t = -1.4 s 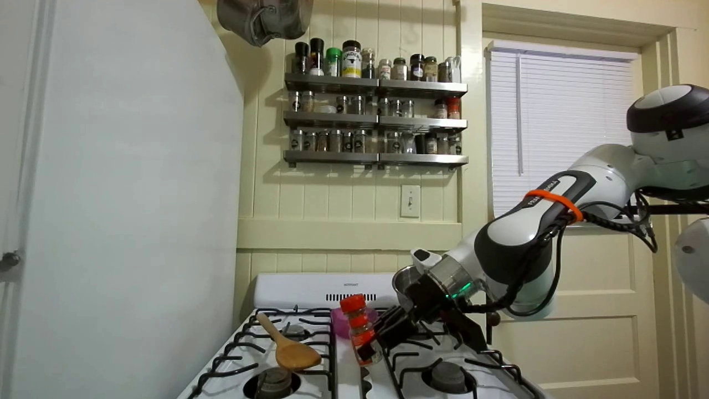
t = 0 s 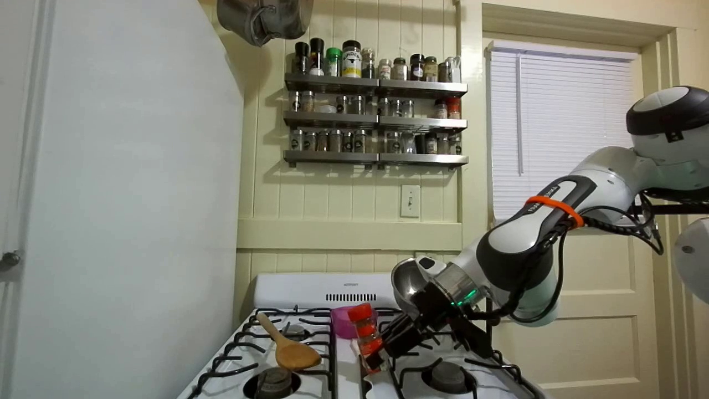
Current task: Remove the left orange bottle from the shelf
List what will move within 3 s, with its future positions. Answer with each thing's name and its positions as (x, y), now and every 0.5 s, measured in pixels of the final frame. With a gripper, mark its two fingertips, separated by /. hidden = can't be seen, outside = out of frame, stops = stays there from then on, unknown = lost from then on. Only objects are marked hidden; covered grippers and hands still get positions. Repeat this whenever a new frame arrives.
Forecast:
orange-capped spice bottle: (368, 339) (360, 344) (351, 350) stops
gripper: (366, 357)/(367, 365) (371, 360)/(372, 368) (374, 357)/(377, 370) (375, 353)/(378, 368) (361, 310)/(362, 320) (376, 280)/(377, 290) (402, 263)/(401, 265)

